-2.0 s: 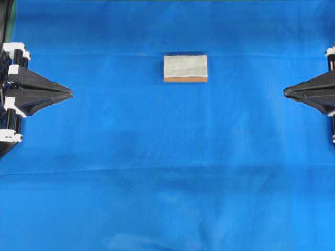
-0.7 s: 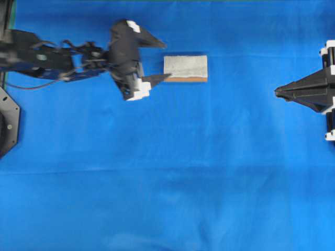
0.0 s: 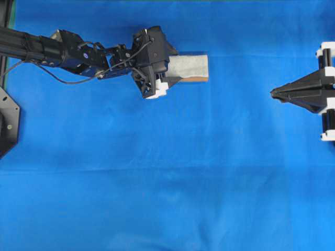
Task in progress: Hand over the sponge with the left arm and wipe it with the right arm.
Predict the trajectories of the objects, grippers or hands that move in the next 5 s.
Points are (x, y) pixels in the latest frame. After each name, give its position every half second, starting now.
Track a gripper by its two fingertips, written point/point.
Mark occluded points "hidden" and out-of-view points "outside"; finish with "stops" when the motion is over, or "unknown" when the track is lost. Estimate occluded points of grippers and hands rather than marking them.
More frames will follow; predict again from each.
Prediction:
grey and orange sponge: (186, 68) (186, 69) (182, 79) (177, 113) (177, 120) stops
robot's left gripper: (175, 47)/(182, 79) (175, 60)/(178, 75) (174, 59)/(177, 75) (170, 106)/(171, 124) (172, 109)/(173, 127) (172, 108)/(173, 126) (172, 107)/(173, 125) (172, 107)/(172, 123) (173, 108)/(173, 122) (169, 95)/(170, 133) (137, 96)/(136, 136)
robot's right gripper: (276, 100)/(275, 88) (276, 100)/(275, 88) (274, 96)/(274, 84) (270, 94)/(270, 83) (254, 104)/(254, 93) (214, 134)/(212, 93) (187, 137)/(187, 99) (183, 135)/(184, 98) (184, 123)/(184, 108) stops

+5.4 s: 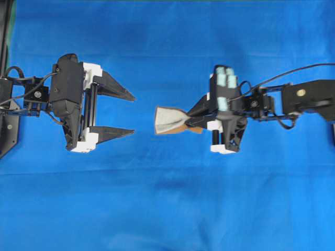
grey and orange sponge: (179, 120) (180, 133) (183, 106) (182, 111) (180, 147) (183, 122) (185, 93) (181, 130) (182, 137) (183, 115) (183, 114)
robot's right gripper: (186, 127)/(186, 112) (186, 140)/(186, 127) (190, 107)/(191, 94) (191, 105)/(192, 92) (190, 165)/(189, 151) (191, 126)/(191, 114) (193, 94)/(195, 81) (192, 154)/(190, 141) (192, 152)/(191, 139) (192, 114)/(192, 101) (192, 114)/(192, 102)

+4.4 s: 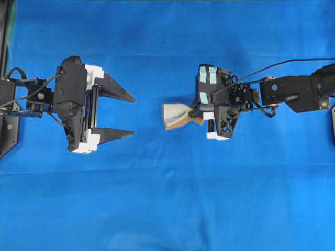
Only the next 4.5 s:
robot's left gripper: (135, 97)/(133, 136) (135, 97)/(133, 136) (135, 97)/(133, 136) (135, 97)/(133, 136) (135, 97)/(133, 136) (124, 91)/(122, 132) (75, 83)/(70, 127) (52, 87)/(46, 130) stops
robot's right gripper: (192, 116)/(192, 103) (192, 114)/(192, 102) (190, 127)/(191, 96) (194, 122)/(195, 87) (204, 116)/(206, 77) (220, 113)/(222, 72) (276, 105)/(279, 62) (297, 113)/(299, 73) stops

